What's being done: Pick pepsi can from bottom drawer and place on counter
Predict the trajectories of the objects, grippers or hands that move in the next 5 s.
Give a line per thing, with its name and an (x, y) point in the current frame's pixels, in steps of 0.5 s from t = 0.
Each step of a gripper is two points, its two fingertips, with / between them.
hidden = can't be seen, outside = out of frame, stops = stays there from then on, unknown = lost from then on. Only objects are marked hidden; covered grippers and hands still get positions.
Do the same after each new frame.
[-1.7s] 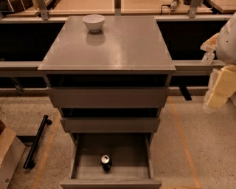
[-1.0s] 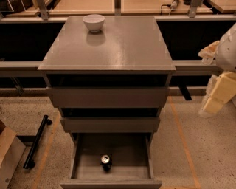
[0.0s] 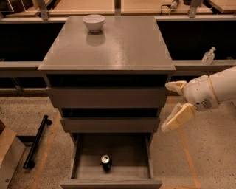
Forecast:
robot gripper: (163, 129)/(166, 86) (154, 130)/(157, 89) (144, 130)/(149, 93) (134, 132)/(137, 100) (131, 134)/(134, 104) (130, 139)/(133, 109) (126, 147)/(130, 117) (123, 154)/(127, 125) (120, 158)/(124, 128) (116, 160)/(121, 130) (110, 161)/(115, 134)

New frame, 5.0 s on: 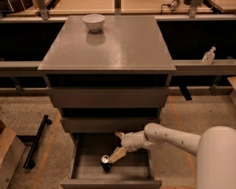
robot gripper: (110, 161)/(115, 134) (110, 162)/(117, 135) (108, 163)/(118, 137) (106, 166)/(118, 141) (104, 167)/(117, 143) (103, 169)/(116, 145) (103, 169)/(116, 146) (102, 169)/(113, 148) (100, 169)/(108, 153) (99, 166)/(105, 155) (99, 163)/(103, 153)

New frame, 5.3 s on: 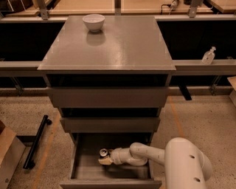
dark blue pepsi can: (104, 157) (107, 151) (110, 145) (112, 139) (113, 133) (114, 127) (115, 126) (114, 122) (115, 115) (116, 104) (115, 96)
robot gripper: (99, 161)/(103, 151) (102, 154)/(107, 145) (105, 148)/(110, 138) (108, 142)/(112, 132) (109, 137)/(113, 126) (110, 131)/(114, 120) (110, 130)/(115, 118) (110, 128)/(114, 114) (110, 122)/(115, 106) (111, 112)/(116, 94) (110, 104)/(115, 85)

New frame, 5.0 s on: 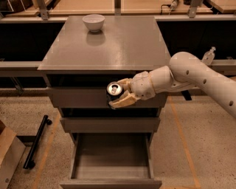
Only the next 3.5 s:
dark blue pepsi can: (115, 96) (116, 85) (117, 73) (118, 65) (117, 61) (118, 56) (121, 48) (123, 44)
robot gripper: (110, 104)/(115, 85) (111, 93)/(116, 74) (112, 82)/(117, 63) (112, 74)/(118, 54) (111, 70)/(117, 51) (111, 64)/(117, 45) (114, 54)/(120, 37) (117, 49)/(123, 34)

